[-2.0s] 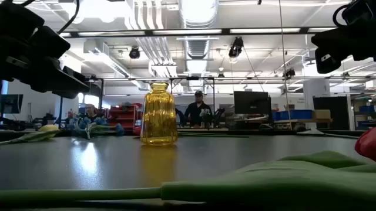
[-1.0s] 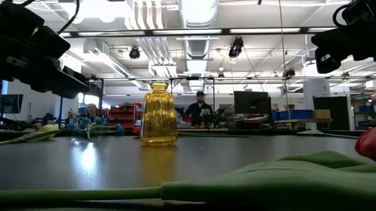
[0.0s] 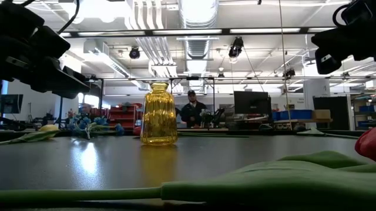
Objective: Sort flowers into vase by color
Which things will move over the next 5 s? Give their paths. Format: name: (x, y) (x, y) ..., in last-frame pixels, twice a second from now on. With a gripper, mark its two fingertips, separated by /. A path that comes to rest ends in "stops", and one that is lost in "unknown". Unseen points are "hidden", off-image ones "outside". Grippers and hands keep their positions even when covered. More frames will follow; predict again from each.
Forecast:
red tulip: (179, 133) (179, 133) (179, 133) (179, 133) (179, 130) (178, 118) (178, 109) (182, 118) (187, 128) (189, 133) (189, 116)
red tulip: (191, 135) (191, 135) (191, 135) (191, 135) (191, 132) (188, 121) (188, 113) (196, 122) (204, 131) (209, 136) (209, 136)
left gripper: (90, 90)/(88, 87) (90, 90)/(88, 87) (90, 90)/(88, 87) (97, 59)/(97, 55) (104, 32)/(104, 28) (107, 24)/(107, 20) (110, 19)/(111, 15) (113, 27)/(116, 20) (116, 34)/(121, 26) (117, 36)/(122, 27) (117, 25)/(120, 18)
right gripper: (311, 39)/(313, 42) (298, 41)/(297, 46) (249, 73)/(254, 78) (213, 104)/(219, 106) (183, 126)/(189, 126) (179, 114)/(184, 115) (177, 107)/(180, 108) (180, 116)/(183, 116) (183, 125)/(186, 124) (185, 133)/(188, 131) (183, 120)/(186, 119)

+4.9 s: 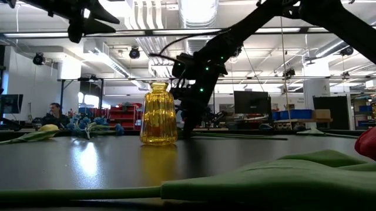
red tulip: (189, 133) (189, 47) (186, 6) (168, 18) (157, 32) (133, 47) (127, 51) stops
red tulip: (367, 144) (367, 144) (367, 144) (367, 144) (367, 144) (367, 144) (367, 144) (367, 144) (341, 94) hidden hidden
left gripper: (115, 31)/(119, 22) (125, 1)/(122, 0) outside outside outside outside outside outside outside outside outside
right gripper: (185, 137)/(188, 135) (175, 50)/(179, 51) outside (167, 0)/(170, 0) (151, 6)/(154, 8) (192, 14)/(196, 13) outside outside (363, 98)/(370, 94) outside outside

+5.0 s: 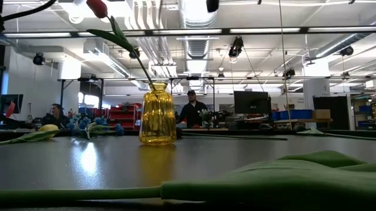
red tulip: hidden (156, 29) (161, 44) (142, 48) (127, 53) stops
right gripper: outside (159, 0)/(162, 1) (159, 6)/(165, 14) (198, 16)/(204, 27) (234, 30)/(239, 43) (260, 12)/(260, 29) outside (301, 0)/(298, 9) outside outside outside

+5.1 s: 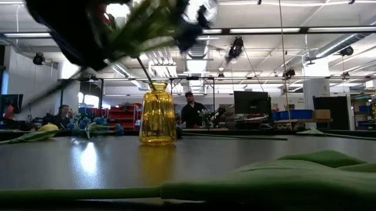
blue flower bunch: (138, 38) (203, 111) (203, 138) stops
yellow tulip: (258, 184) (258, 184) (258, 184) (258, 184) (258, 184) (258, 184) (258, 184) (265, 184) (276, 183) (289, 181) (303, 179)
left gripper: (97, 70)/(105, 66) (146, 130)/(154, 124) (84, 94)/(94, 82) outside outside outside outside outside outside outside outside
right gripper: outside (324, 5)/(335, 46) (196, 33)/(239, 80) (181, 9)/(204, 35) (188, 14)/(215, 41) (238, 0)/(285, 2) (243, 63)/(266, 38) outside outside outside (375, 53)/(364, 60)

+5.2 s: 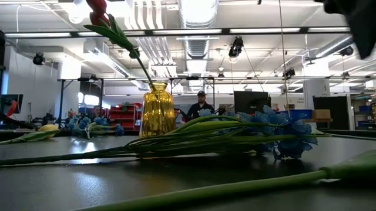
yellow tulip: (308, 178) (307, 178) (311, 180) (341, 195) (363, 201) (343, 158) (308, 75) hidden (159, 18) (159, 25) (160, 38)
right gripper: (375, 53)/(364, 60) (375, 115)/(371, 110) (375, 164)/(375, 149) outside outside (356, 148)/(347, 143) (297, 72)/(288, 73) outside outside outside (157, 7)/(162, 12)

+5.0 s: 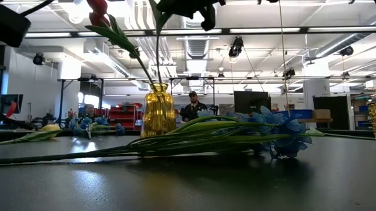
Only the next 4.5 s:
yellow tulip: (160, 38) (148, 60) (145, 66) stops
yellow tulip: (32, 136) (32, 136) (32, 136) (32, 136) (31, 135) (34, 99) (38, 47) hidden hidden hidden
left gripper: outside (4, 109)/(19, 108) (26, 126)/(46, 128) (29, 135)/(41, 137) (28, 138)/(33, 139) (21, 106)/(26, 105) (11, 59)/(16, 56) outside outside outside
right gripper: (157, 7)/(162, 12) (154, 12)/(163, 22) outside outside outside outside outside outside outside outside

